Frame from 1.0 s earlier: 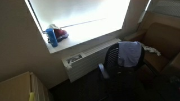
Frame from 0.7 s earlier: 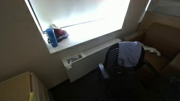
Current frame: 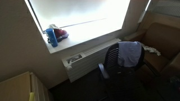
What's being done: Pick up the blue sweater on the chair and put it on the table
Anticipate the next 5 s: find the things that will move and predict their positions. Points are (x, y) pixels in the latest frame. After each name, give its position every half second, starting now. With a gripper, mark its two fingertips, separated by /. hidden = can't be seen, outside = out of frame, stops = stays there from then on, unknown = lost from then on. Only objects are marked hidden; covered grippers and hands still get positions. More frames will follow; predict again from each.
light blue sweater: (129, 54) (129, 54) (129, 54) (129, 54) (129, 54) (129, 54) (129, 54) (129, 53) (130, 51) (134, 38) (146, 24)
gripper: outside outside outside/(176, 48) (166, 44)/(159, 48) (151, 44)/(143, 46) (151, 45)/(143, 47) (142, 47)/(134, 49) (135, 48)/(131, 50) (133, 47)/(132, 47) (140, 28)/(139, 27) (158, 11)/(157, 10)

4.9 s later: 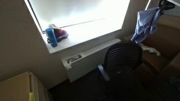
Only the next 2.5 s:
light blue sweater: (145, 24) (148, 26) (162, 18) (165, 22) (152, 40) (143, 51)
gripper: (158, 11)/(157, 11) (156, 12)/(155, 11) (172, 4)/(172, 4) (174, 10)/(173, 10) (175, 10)/(173, 7) unknown

